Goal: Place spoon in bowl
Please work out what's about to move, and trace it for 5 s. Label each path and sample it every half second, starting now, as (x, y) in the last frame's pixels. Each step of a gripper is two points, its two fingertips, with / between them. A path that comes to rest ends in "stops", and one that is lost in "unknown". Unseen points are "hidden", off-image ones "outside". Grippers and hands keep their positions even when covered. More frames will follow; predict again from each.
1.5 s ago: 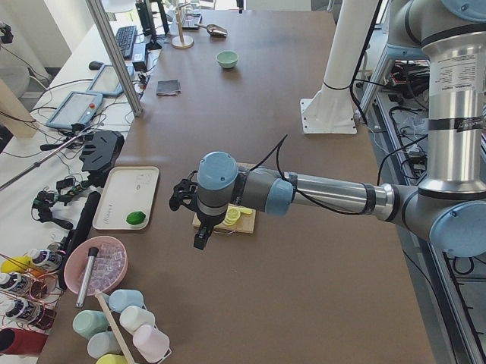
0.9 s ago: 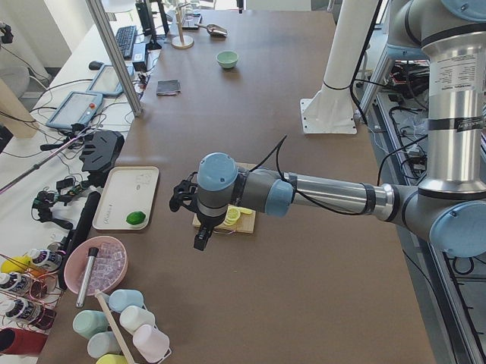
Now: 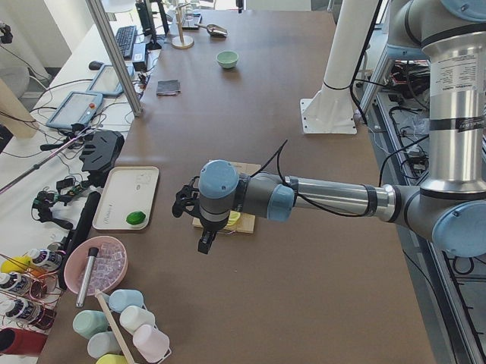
green bowl: (227, 59) (227, 59) (227, 59) (227, 59) (227, 59) (227, 59) (227, 62) (226, 66) (226, 70) (229, 83) (233, 95)
left gripper: (202, 253)/(204, 249) (202, 245)/(204, 242) (203, 237)/(204, 234) (204, 224)/(206, 221) (209, 198)/(210, 195) (213, 186)/(214, 183) (217, 184)/(218, 181) (221, 184)/(221, 181) (224, 184)/(225, 181) stops
right gripper: (240, 13)/(240, 11) (238, 14)/(238, 12) (236, 15)/(236, 13) (233, 19)/(233, 18) (232, 34)/(232, 32) (231, 47)/(231, 44) (229, 54)/(229, 52) (228, 59)/(228, 57) (227, 64)/(227, 62) (230, 77)/(230, 75) (236, 89)/(236, 87)

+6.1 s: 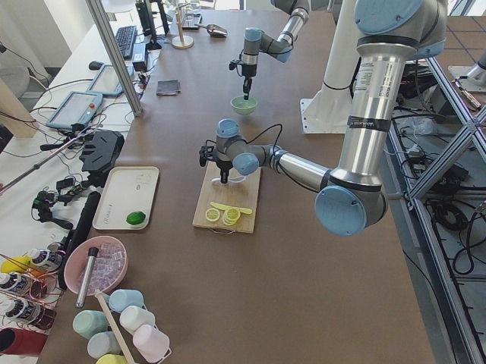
white spoon: (230, 180) (227, 148) (238, 116) hidden hidden hidden hidden hidden (248, 115) stops
green bowl: (244, 105) (251, 111) stops
left gripper: (224, 183)/(224, 180) (223, 152)/(223, 149) (234, 120)/(234, 117) (232, 126)/(232, 123) (227, 137)/(228, 134) (222, 147)/(223, 144) (215, 184)/(217, 181) (208, 226)/(210, 223) (203, 263)/(204, 259) (208, 266)/(210, 262) (213, 269)/(214, 265)
right gripper: (246, 99)/(246, 97) (252, 105)/(252, 103) (254, 102)/(254, 99) (249, 86)/(249, 83) (242, 72)/(243, 69) (236, 58)/(236, 56) (235, 44)/(236, 42) (236, 29)/(236, 27) (236, 16)/(236, 15) (238, 13)/(238, 12) (239, 11)/(239, 10)

